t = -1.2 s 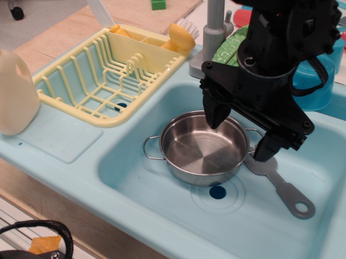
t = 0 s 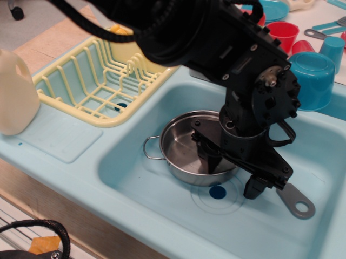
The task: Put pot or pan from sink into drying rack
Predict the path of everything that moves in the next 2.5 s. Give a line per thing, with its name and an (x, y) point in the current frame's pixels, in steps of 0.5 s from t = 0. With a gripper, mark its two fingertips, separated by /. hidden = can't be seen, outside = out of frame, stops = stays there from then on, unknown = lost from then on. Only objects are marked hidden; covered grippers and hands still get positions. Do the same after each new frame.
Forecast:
small steel pot: (204, 148) (192, 155) (204, 147) (193, 128) (162, 105) (131, 81)
black robot gripper: (210, 173)/(249, 197) (215, 179)/(231, 192) (235, 174)/(246, 186) (225, 154)/(236, 166) (193, 126)/(204, 138) (161, 97)/(172, 110)

